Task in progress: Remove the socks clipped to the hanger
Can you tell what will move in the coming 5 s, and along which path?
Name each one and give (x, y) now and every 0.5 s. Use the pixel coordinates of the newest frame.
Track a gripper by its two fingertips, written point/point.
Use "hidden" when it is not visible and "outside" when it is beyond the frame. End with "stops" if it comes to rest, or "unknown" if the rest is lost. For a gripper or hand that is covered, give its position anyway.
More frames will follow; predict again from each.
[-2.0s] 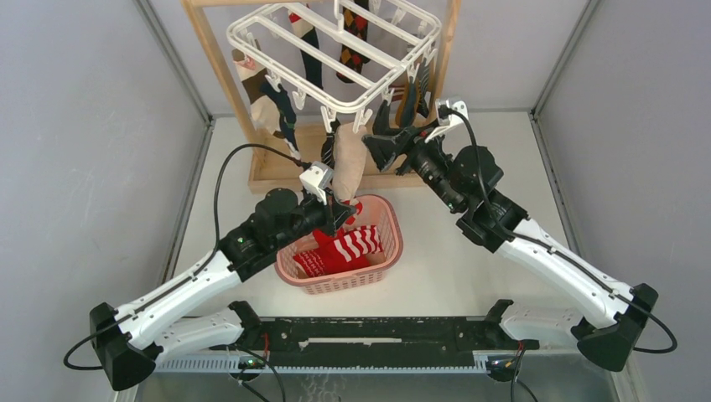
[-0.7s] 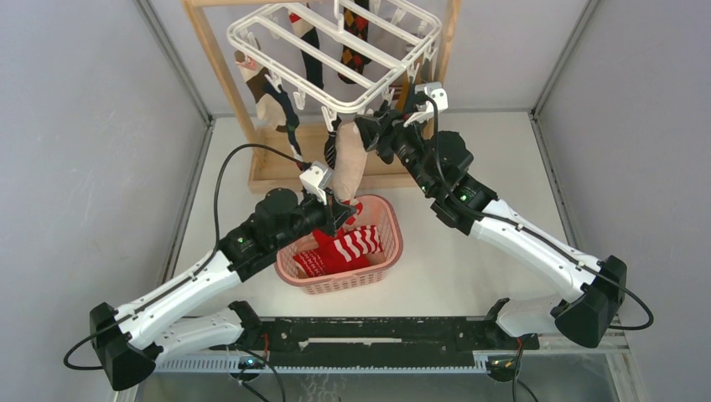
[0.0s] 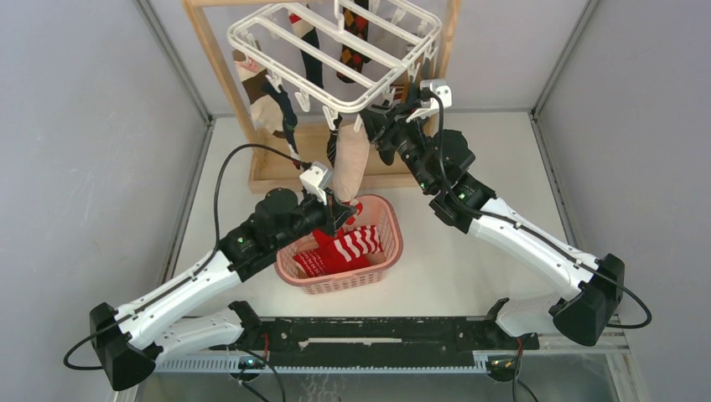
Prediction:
beige and red sock: (350, 170) (348, 178) (342, 212) (347, 227) (357, 234) stops
dark grey sock: (384, 129) (384, 128) (384, 128) (384, 127) (384, 127) (389, 127) (396, 126) (403, 120) (406, 117) stops
blue sock: (411, 107) (411, 107) (411, 107) (411, 106) (411, 106) (413, 99) (414, 91) (415, 84) (409, 77) (404, 70) (401, 71)
robot's left gripper: (355, 208)/(355, 208) (351, 212)/(351, 212) (345, 221)/(345, 221) (345, 234)/(349, 235) (336, 239)/(351, 243) (326, 238)/(352, 246) (325, 232)/(351, 239) (323, 231)/(350, 238) stops
robot's right gripper: (363, 107)/(370, 106) (364, 106)/(370, 105) (365, 106)/(370, 106) (363, 108)/(370, 107) (356, 113)/(371, 110) (356, 130)/(376, 126) (381, 135)/(401, 133) (389, 125)/(413, 123) (392, 120)/(400, 120) (400, 112)/(400, 112) (407, 126)/(407, 126)

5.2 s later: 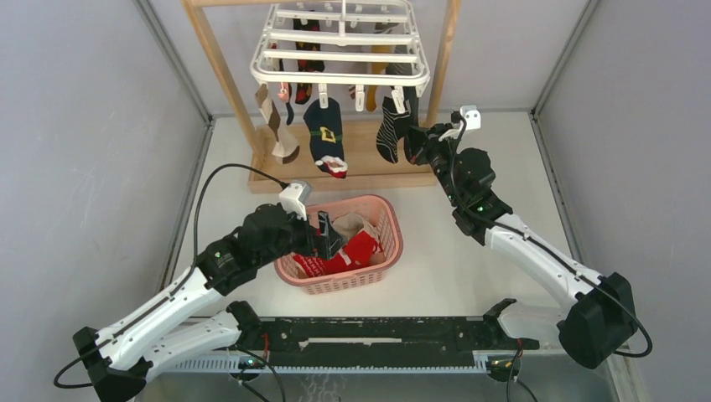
dark grey sock: (411, 119) (402, 130) (388, 134) (372, 138) (351, 141) (338, 143) (329, 145) (319, 146) (317, 146) stops
blue sock: (400, 71) (416, 84) (412, 107) (408, 117) (402, 122) (397, 126) (391, 130) (385, 133) stops
robot's left gripper: (318, 230)/(345, 238) (319, 230)/(345, 238) (319, 230)/(345, 238) (321, 226)/(347, 234) (322, 223)/(348, 231) (318, 221)/(345, 229) (309, 206)/(337, 211) (311, 191)/(330, 193) (325, 186)/(325, 186) (314, 188)/(314, 188) (306, 190)/(306, 190)
robot's right gripper: (407, 127)/(407, 127) (398, 140)/(398, 140) (383, 151)/(383, 151) (364, 161)/(364, 161) (337, 167)/(337, 167) (318, 175)/(318, 175) (308, 180)/(308, 180) (308, 180)/(308, 180) (306, 179)/(306, 179) (302, 188)/(314, 178) (343, 179)/(358, 169)

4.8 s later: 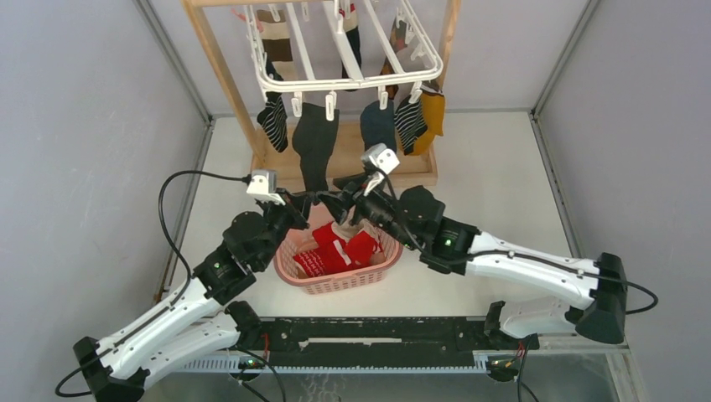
dark grey sock: (315, 145) (308, 143) (297, 142) (290, 143) (284, 142) (279, 141) (279, 142) (286, 144) stops
blue sock: (378, 133) (382, 135) (375, 137) (373, 137) (360, 139) (355, 140) stops
robot's left gripper: (311, 191)/(311, 191) (296, 185)/(296, 185) (283, 185)/(283, 185) (275, 184)/(275, 184) (267, 183)/(267, 183) (261, 181)/(261, 181) (263, 182)/(263, 182) (272, 181)/(272, 181) stops
robot's right gripper: (319, 191)/(333, 179) (386, 158)/(401, 153) (408, 147)/(422, 145) (413, 145)/(427, 143) (411, 146)/(425, 144) (415, 144)/(429, 142) (403, 152)/(417, 148) (373, 167)/(384, 162) (361, 158)/(375, 152) (359, 153)/(373, 146) (343, 160)/(359, 148)

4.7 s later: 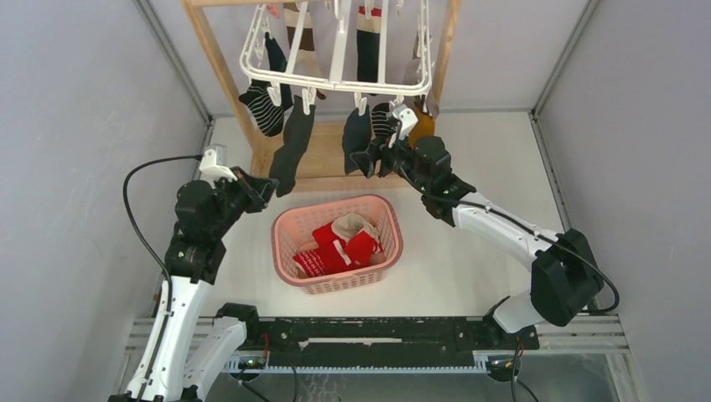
dark grey sock: (291, 145) (291, 145) (302, 144) (317, 139) (314, 133) (327, 130) (334, 142) (343, 142) (351, 141) (340, 138) (322, 133)
blue sock: (355, 140) (348, 139) (348, 136) (357, 133) (363, 134) (377, 131) (370, 139) (376, 136) (382, 136) (374, 147) (361, 153)
robot's left gripper: (276, 179)/(276, 179) (277, 179)/(277, 179) (277, 179)/(277, 179) (272, 180)/(280, 179) (272, 180)/(280, 179) (273, 181)/(280, 179) (274, 181)/(280, 180) (276, 182)/(283, 181) (285, 189)/(296, 189) (300, 198)/(311, 199) (321, 198)/(339, 205)
robot's right gripper: (351, 154)/(367, 145) (336, 164)/(353, 151) (342, 156)/(346, 154) (344, 150)/(352, 145) (357, 157)/(374, 147) (372, 140)/(396, 127) (363, 142)/(386, 124) (364, 147)/(371, 140) (371, 140)/(373, 138) (368, 148)/(368, 148) (355, 158)/(355, 158)

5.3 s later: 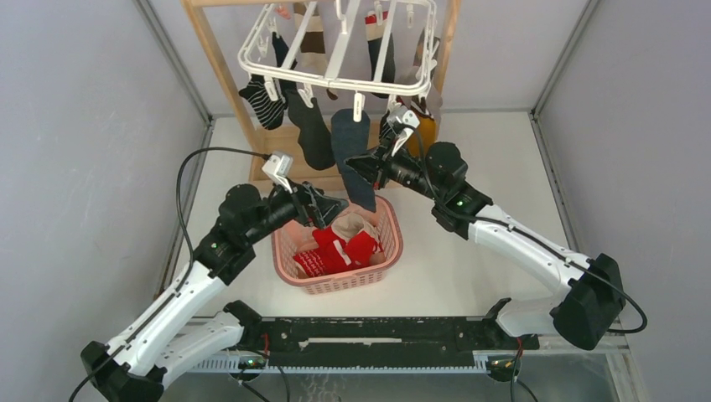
blue sock: (352, 157) (347, 157) (343, 158) (343, 158) (342, 163) (344, 162) (345, 158) (359, 131) (352, 151) (354, 141) (360, 138)
robot's left gripper: (325, 192)/(347, 201) (339, 188)/(362, 198) (347, 179)/(369, 192) (354, 184)/(362, 188) (352, 193)/(355, 194) (349, 191)/(352, 193) (334, 175)/(338, 177) (321, 169)/(329, 171) (320, 171)/(332, 173) (322, 172)/(334, 174) (322, 170)/(338, 174)
robot's right gripper: (345, 159)/(345, 159) (338, 163)/(338, 163) (334, 163)/(334, 163) (334, 163)/(334, 163) (335, 164)/(338, 162) (339, 162)/(354, 151) (347, 146)/(362, 136) (353, 128)/(369, 120) (360, 134)/(380, 125) (358, 140)/(359, 140) (361, 134)/(361, 134)

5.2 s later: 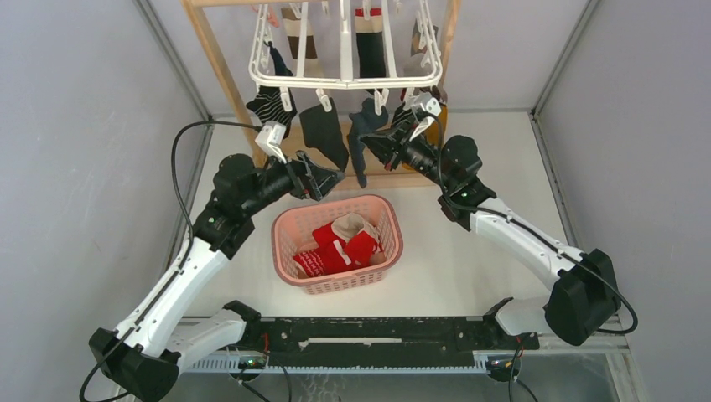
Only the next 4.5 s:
dark grey sock: (323, 132) (319, 133) (323, 132) (315, 131) (310, 131) stops
blue sock: (363, 138) (357, 140) (352, 138) (345, 138) (343, 139) (343, 142) (340, 142) (336, 139) stops
robot's left gripper: (321, 168)/(343, 173) (333, 168)/(355, 176) (335, 169)/(361, 175) (334, 167)/(352, 168) (343, 167)/(343, 167) (342, 178)/(342, 178) (337, 177)/(337, 177) (331, 177)/(331, 177) stops
robot's right gripper: (360, 135)/(360, 135) (350, 139)/(350, 139) (345, 140)/(345, 140) (345, 144)/(345, 144) (345, 146)/(345, 146) (344, 148)/(346, 146) (341, 152)/(352, 142) (346, 148)/(362, 136) (356, 133)/(374, 124) (369, 109)/(383, 108)

